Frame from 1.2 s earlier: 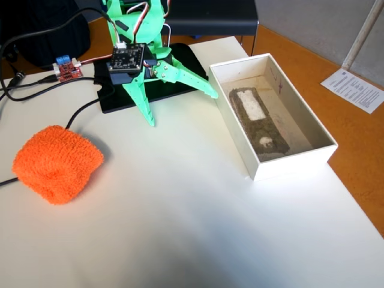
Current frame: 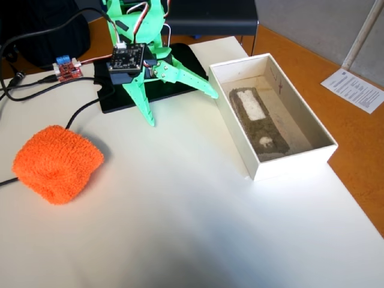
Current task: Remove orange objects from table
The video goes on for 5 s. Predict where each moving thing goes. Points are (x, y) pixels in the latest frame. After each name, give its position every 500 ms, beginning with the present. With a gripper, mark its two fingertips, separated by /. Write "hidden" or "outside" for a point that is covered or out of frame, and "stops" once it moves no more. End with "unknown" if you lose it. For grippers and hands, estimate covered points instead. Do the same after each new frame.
orange fuzzy sock: (58, 164) (58, 164) (58, 164) (58, 164) (58, 164) (54, 165) (46, 163) (35, 159) (108, 121) (237, 56) (310, 19)
green robot gripper: (153, 126)/(217, 97) (153, 126)/(217, 97) (139, 129)/(206, 104) (104, 136)/(176, 122) (70, 142)/(147, 140) (39, 147)/(106, 157) (26, 150)/(89, 168) (31, 157)/(64, 167) (111, 126)/(118, 130) (237, 68)/(237, 72) (309, 35)/(304, 39)

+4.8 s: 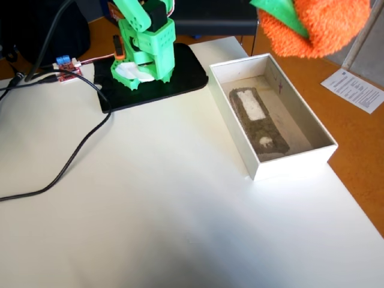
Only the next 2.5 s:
orange fuzzy sock: (314, 18) (303, 21) hidden hidden hidden hidden
green robot gripper: (313, 34)/(308, 37) (303, 38)/(298, 41) outside outside outside (189, 133)/(250, 97)

